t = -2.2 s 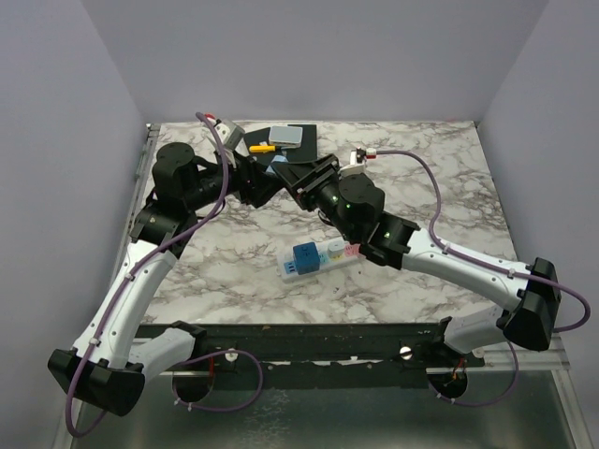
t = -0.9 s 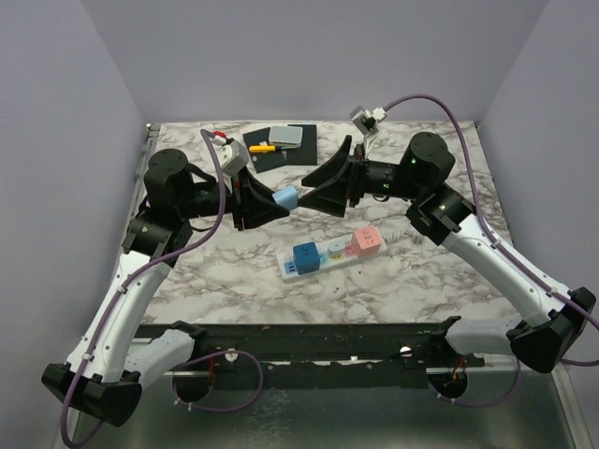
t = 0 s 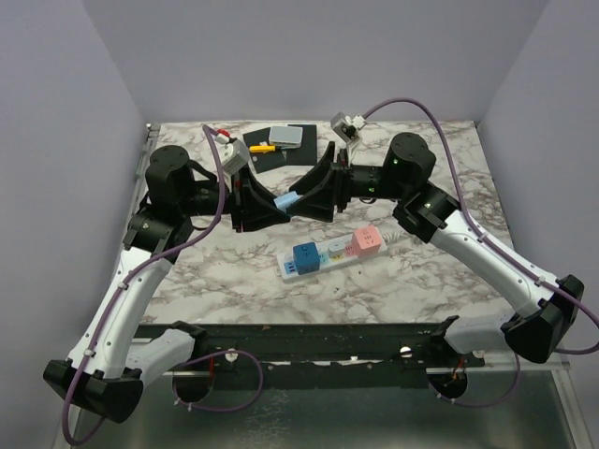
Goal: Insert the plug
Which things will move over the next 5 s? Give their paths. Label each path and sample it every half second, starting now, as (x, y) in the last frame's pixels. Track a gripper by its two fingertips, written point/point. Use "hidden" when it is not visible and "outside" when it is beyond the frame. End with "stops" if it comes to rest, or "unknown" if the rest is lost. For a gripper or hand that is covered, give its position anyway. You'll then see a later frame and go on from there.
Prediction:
light blue plug: (288, 203) (288, 205) (287, 201) (280, 197) (267, 199) (265, 197) (266, 197) (275, 191) (312, 186) (311, 220) (304, 239)
robot's left gripper: (289, 208)/(290, 216) (290, 206)/(292, 219) (257, 171)/(275, 215) (255, 173)/(271, 216) (261, 180)/(271, 210) (263, 187)/(268, 205) (263, 188)/(268, 206) (260, 179)/(272, 219) (259, 202)/(276, 236) (245, 226)/(267, 242) (232, 221)/(257, 232)
robot's right gripper: (287, 209)/(289, 191) (285, 204)/(286, 199) (292, 193)/(295, 188) (277, 194)/(281, 191) (263, 196)/(267, 193) (259, 194)/(263, 191) (258, 196)/(263, 192) (265, 198)/(269, 194) (312, 195)/(316, 188) (311, 226)/(310, 216) (308, 243)/(305, 235)

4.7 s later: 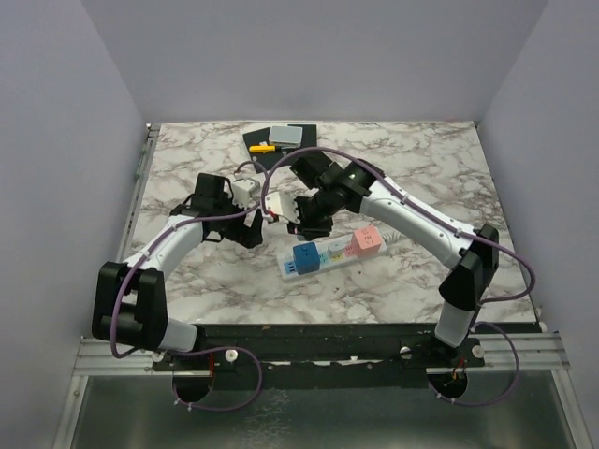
light blue plug: (305, 233) (304, 242) (303, 251) (303, 252) (303, 252) (303, 252) hidden hidden hidden hidden (305, 252)
robot's left gripper: (239, 227)/(262, 240) (228, 219)/(254, 230) (223, 223)/(249, 230) (221, 224)/(248, 231) (220, 225)/(246, 231) (218, 224)/(245, 230) (217, 224)/(244, 230) (215, 223)/(242, 229) (215, 220)/(242, 226) (216, 218)/(243, 224) (223, 217)/(247, 224)
robot's right gripper: (306, 237)/(305, 228) (305, 243)/(302, 235) (306, 251)/(302, 243) (307, 254)/(304, 246) (309, 254)/(305, 245) (307, 254)/(304, 246) stops

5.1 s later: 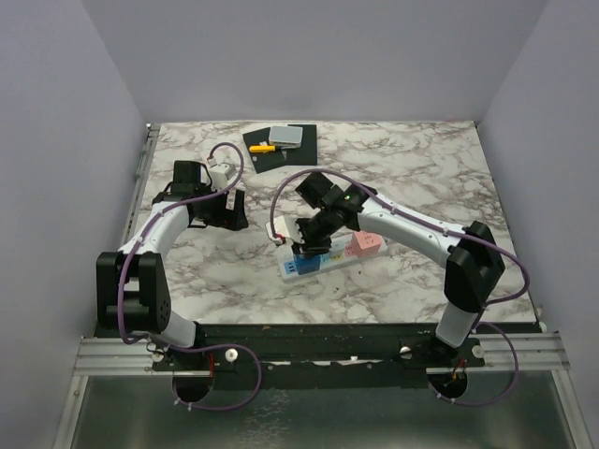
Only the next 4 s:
robot's left gripper: (223, 218)/(248, 224) (223, 219)/(248, 224) (221, 212)/(247, 218) (217, 201)/(244, 208) (202, 198)/(230, 205) (199, 206)/(227, 211) (198, 206)/(226, 209) (202, 206)/(233, 208) (197, 205)/(228, 206)
robot's right gripper: (306, 257)/(303, 249) (305, 259)/(302, 251) (316, 271)/(307, 240) (322, 225)/(332, 192) (416, 194)/(448, 200) (428, 191)/(459, 200) (421, 206)/(452, 212) (417, 202)/(449, 206) (419, 200)/(450, 203)

